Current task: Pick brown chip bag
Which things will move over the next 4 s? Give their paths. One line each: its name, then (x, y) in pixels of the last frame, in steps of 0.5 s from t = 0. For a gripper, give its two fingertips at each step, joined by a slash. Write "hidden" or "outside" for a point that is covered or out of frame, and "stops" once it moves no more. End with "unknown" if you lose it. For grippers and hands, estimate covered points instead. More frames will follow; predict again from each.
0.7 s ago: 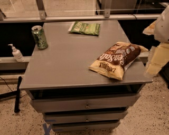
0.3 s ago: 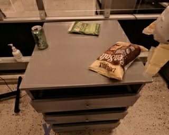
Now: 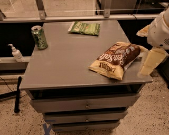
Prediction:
brown chip bag: (118, 60) (118, 60) (117, 59) (116, 58) (115, 58) (113, 56) (109, 54) (103, 51) (98, 43)
robot gripper with yellow fingers: (137, 34)/(141, 76) (128, 38)/(135, 78) (122, 42)/(130, 77) (117, 46)/(124, 74) (112, 50)/(118, 72) (109, 51)/(114, 68) (104, 49)/(108, 61) (99, 43)/(103, 55) (96, 32)/(100, 46)

